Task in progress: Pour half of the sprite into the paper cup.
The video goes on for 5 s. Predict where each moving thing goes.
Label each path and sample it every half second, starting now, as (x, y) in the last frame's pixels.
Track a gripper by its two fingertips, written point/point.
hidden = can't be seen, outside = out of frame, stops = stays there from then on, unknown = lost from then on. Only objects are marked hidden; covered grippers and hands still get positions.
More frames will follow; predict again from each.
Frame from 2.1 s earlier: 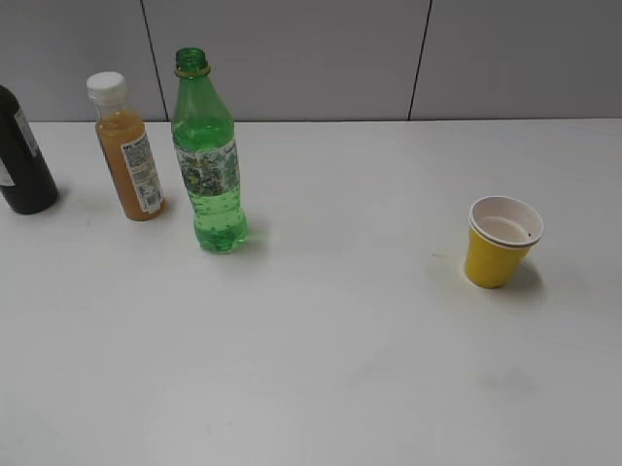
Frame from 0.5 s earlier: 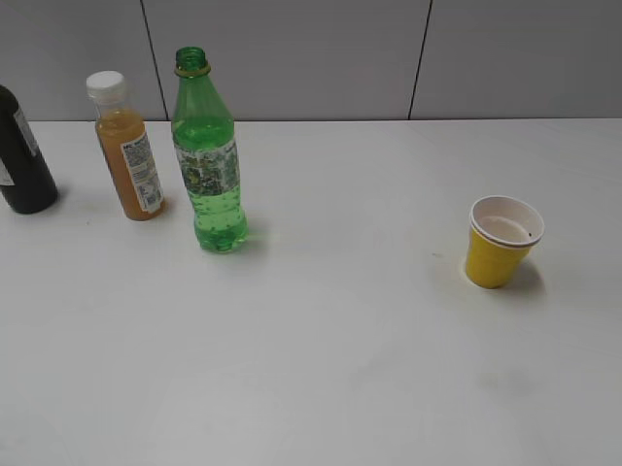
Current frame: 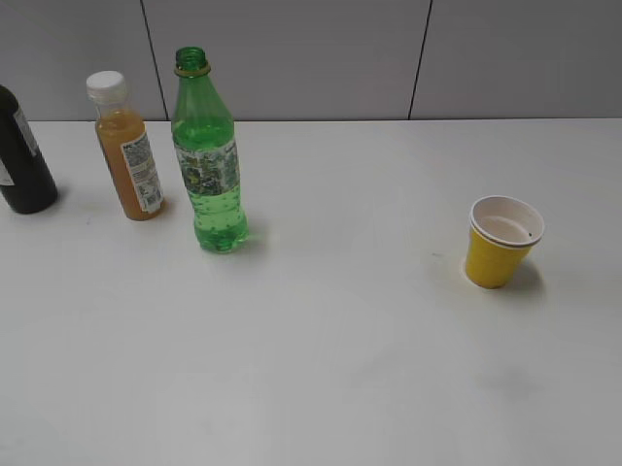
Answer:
robot's right gripper: outside outside (554, 228)/(614, 222) (515, 251)/(569, 240) (514, 257)/(577, 249) (501, 283)/(561, 273) (491, 294)/(547, 286) (481, 287)/(534, 280) (473, 281)/(525, 273) (465, 272)/(515, 264) (461, 261)/(509, 253)

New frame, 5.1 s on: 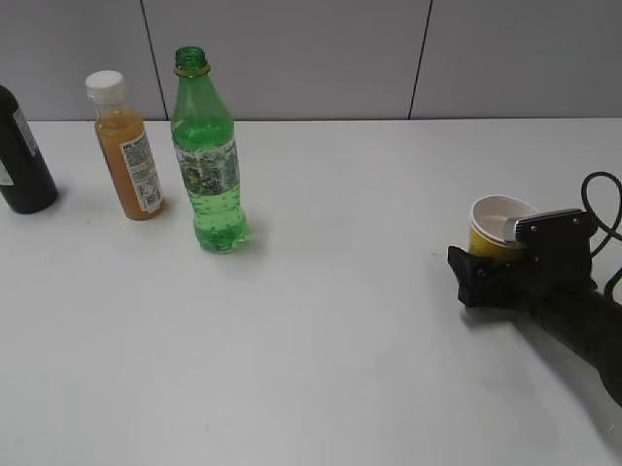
yellow paper cup: (502, 241) (502, 239) (481, 237) (418, 245) (360, 257) (321, 265) (283, 274) (274, 279) stops
robot's right gripper: (459, 260)/(507, 252) (463, 257)/(499, 251) (459, 260)/(492, 252) (379, 277)/(398, 249) (300, 284)/(312, 249) (253, 301)/(263, 265) (247, 311)/(257, 277) (247, 316)/(257, 279) (251, 329)/(263, 278) (297, 323)/(312, 276) (361, 292)/(379, 249)

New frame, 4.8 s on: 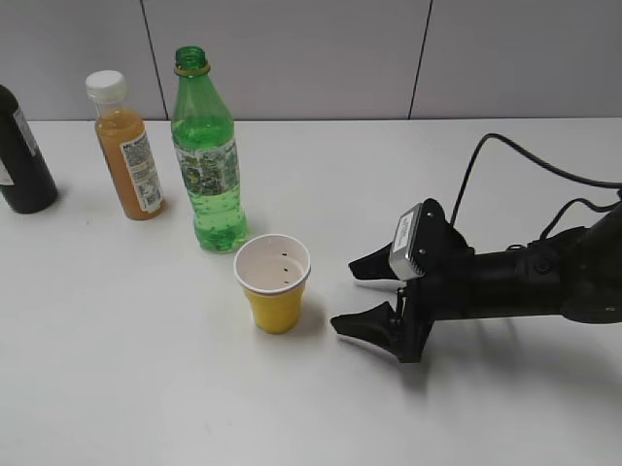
robot's right gripper: (339, 317)/(355, 272) (408, 220)/(440, 188) (502, 172)/(553, 161) (541, 183)/(596, 180) (592, 204)/outside outside outside outside outside outside outside

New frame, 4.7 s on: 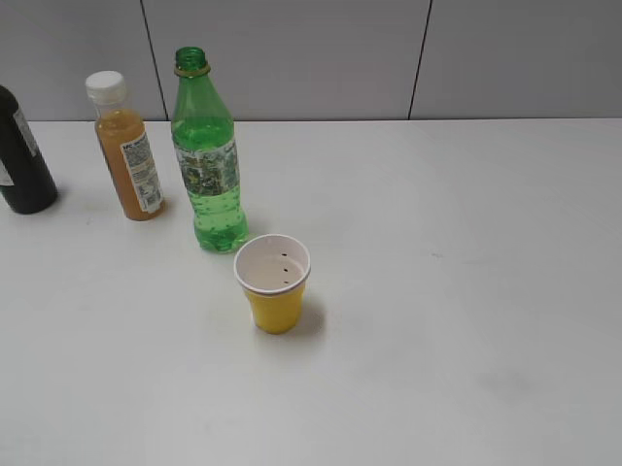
robot's left gripper: outside outside outside outside outside outside outside outside (34, 124)/(97, 144) (131, 158)/(187, 184) (156, 159)/(210, 183)

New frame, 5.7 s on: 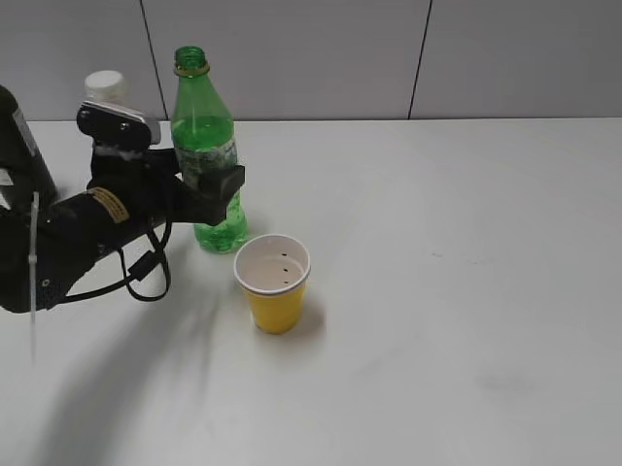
green Sprite bottle: (207, 156) (208, 154) (203, 151) (196, 147) (159, 144) (114, 149) (103, 158) (105, 169) (107, 180) (108, 187) (104, 175)
robot's left gripper: (189, 156)/(239, 174) (201, 152)/(250, 169) (209, 156)/(246, 169) (210, 154)/(242, 166) (169, 148)/(205, 162) (107, 142)/(151, 161) (90, 157)/(139, 180) (87, 151)/(131, 185) (81, 154)/(121, 191) (89, 160)/(125, 197) (88, 142)/(122, 181)

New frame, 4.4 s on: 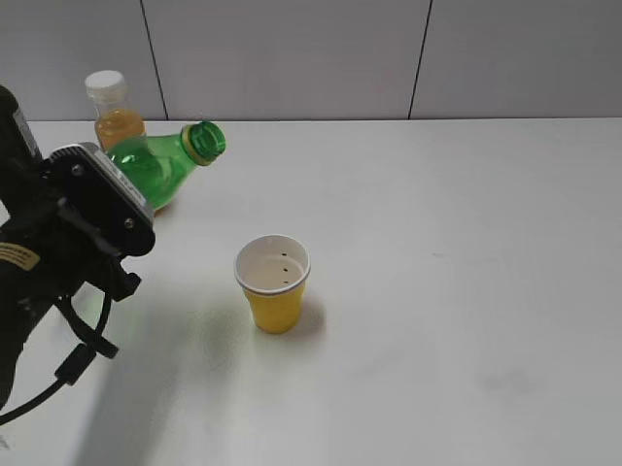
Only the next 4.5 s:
green Sprite bottle: (109, 189) (105, 177) (110, 186) (118, 201) (121, 215) stops
robot's left gripper: (90, 162)/(125, 200) (89, 145)/(124, 184) (89, 140)/(120, 181) (103, 164)/(126, 204) (112, 188)/(131, 228) (111, 186)/(127, 226) (114, 180)/(126, 221) stops

